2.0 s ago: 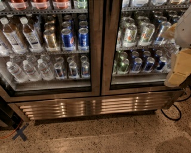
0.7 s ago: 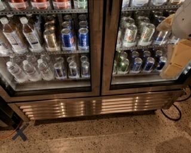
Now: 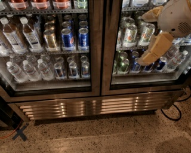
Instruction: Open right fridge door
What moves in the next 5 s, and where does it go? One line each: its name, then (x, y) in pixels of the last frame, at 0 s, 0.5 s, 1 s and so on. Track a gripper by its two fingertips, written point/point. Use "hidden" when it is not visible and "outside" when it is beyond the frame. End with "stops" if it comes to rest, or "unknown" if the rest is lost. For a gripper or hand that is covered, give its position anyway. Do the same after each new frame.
robot gripper: (140, 62)/(142, 18) (130, 48)/(136, 15) (131, 42)/(138, 12) (133, 38)/(142, 7) (136, 32)/(144, 3) (133, 24)/(139, 2) (128, 19)/(134, 0) (122, 16)/(128, 0) (115, 15)/(122, 0) (110, 15)/(117, 0) (109, 12)/(114, 0)

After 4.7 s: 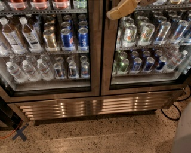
robot gripper: (108, 15)/(115, 0) (109, 11)/(114, 0) (109, 6)/(112, 0) (110, 3)/(111, 0) (110, 4)/(112, 0) (111, 4)/(113, 0) (110, 4)/(113, 0) (111, 4)/(114, 0) (112, 4)/(114, 0) stops

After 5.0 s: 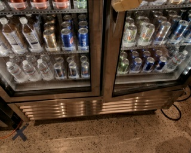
robot gripper: (113, 4)/(115, 0) (114, 5)/(117, 0) (115, 5)/(118, 0) (116, 5)/(119, 0) (117, 5)/(119, 0) (118, 5)/(120, 0) (119, 6)/(121, 0) (119, 6)/(122, 0) stops

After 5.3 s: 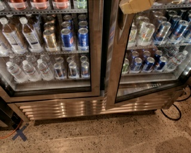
steel-framed glass fridge door: (149, 51) (149, 50) (148, 49) (148, 48) (149, 50) (151, 52) (152, 54) stops
robot gripper: (121, 6)/(123, 0) (121, 9)/(124, 0) (121, 19)/(127, 0) (128, 20)/(135, 0) (138, 18)/(145, 0) (152, 18)/(157, 0) (152, 17)/(158, 0) stops

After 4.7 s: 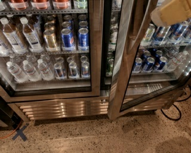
robot gripper: (152, 17)/(158, 0) (153, 17)/(158, 0) (155, 18)/(160, 0) (158, 19)/(163, 0) (184, 36)/(188, 0) outside outside (173, 40)/(175, 1) (158, 37)/(160, 4) (150, 35)/(151, 7) (149, 36)/(150, 9)

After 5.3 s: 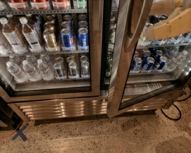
steel-framed glass fridge door: (151, 53) (152, 53) (152, 54) (153, 54) (155, 55) (158, 58) stops
robot gripper: (147, 34)/(149, 8) (150, 33)/(151, 8) (152, 32)/(154, 9) (154, 27)/(155, 9) (158, 14)/(155, 8) (163, 11)/(161, 5) (164, 10)/(164, 4) (166, 10)/(164, 3) (170, 14)/(165, 4) outside outside

